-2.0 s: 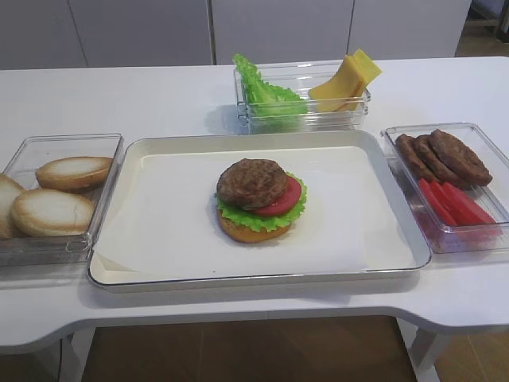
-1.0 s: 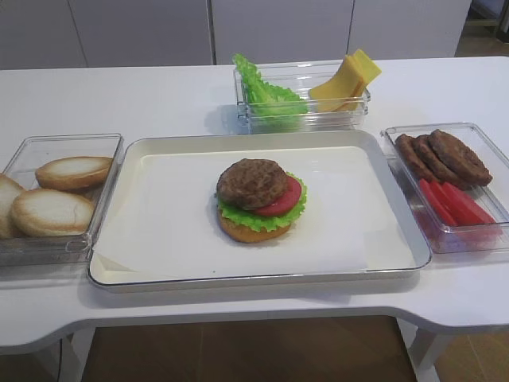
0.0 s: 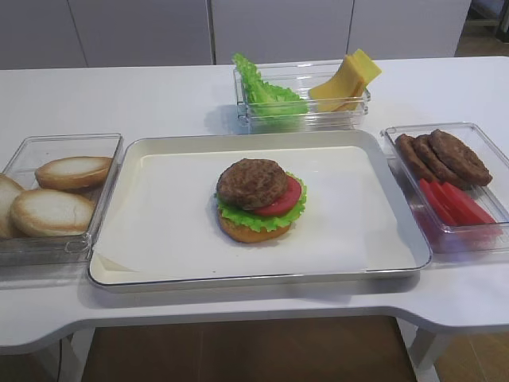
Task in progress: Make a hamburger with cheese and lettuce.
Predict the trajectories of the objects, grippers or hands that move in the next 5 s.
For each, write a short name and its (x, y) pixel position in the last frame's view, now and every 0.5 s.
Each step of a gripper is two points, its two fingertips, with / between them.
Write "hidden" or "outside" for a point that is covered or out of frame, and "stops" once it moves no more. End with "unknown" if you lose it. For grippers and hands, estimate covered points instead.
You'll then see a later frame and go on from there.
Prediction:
yellow cheese slice: (357, 77) (357, 77) (357, 77) (357, 77) (357, 77) (357, 77) (358, 77) (358, 76) (367, 55) (385, 14) (418, 2)
robot's right gripper: outside outside (411, 16)/(430, 25) (379, 45)/(395, 54) (371, 53)/(385, 62) (366, 60)/(378, 69) (367, 66)/(369, 67) (364, 62)/(364, 62) (372, 37)/(372, 37) outside outside

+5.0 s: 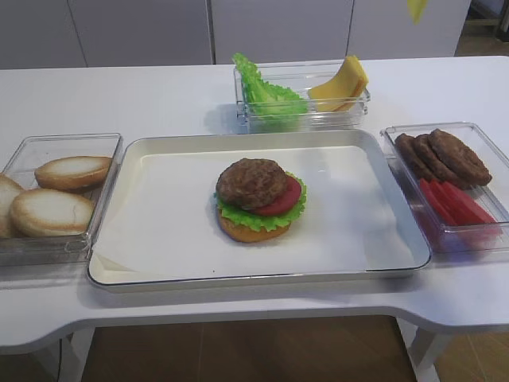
yellow cheese slice: (418, 2) (430, 37) (354, 91) (288, 107) (260, 125) (241, 144) (237, 150) (235, 158) (238, 173) (242, 179) (246, 179)
robot's right gripper: outside outside (352, 56)/(352, 56) (287, 73)/(287, 73) (250, 106)/(250, 106) (239, 119)/(239, 119) (238, 127)/(238, 127) (237, 129)/(237, 129) (244, 147)/(244, 147) (252, 156)/(252, 156) (258, 157)/(258, 157)

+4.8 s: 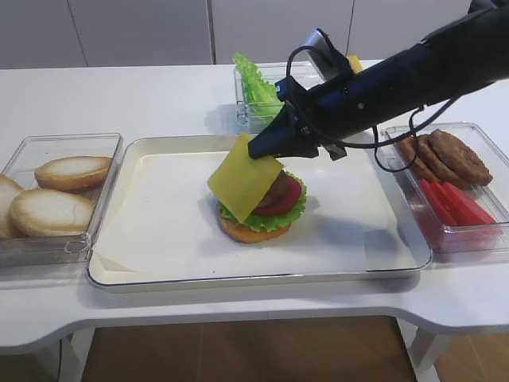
yellow cheese slice: (244, 177) (249, 181) (254, 182) (257, 183) stops
robot's right gripper: (253, 153)/(253, 153) (263, 160)/(263, 160) (269, 165)/(269, 165) (272, 166)/(274, 167) (267, 163)/(279, 169) (267, 154)/(286, 163) (278, 148)/(303, 157) (325, 156)/(355, 160) (388, 166)/(424, 163) (420, 163)/(455, 158) outside

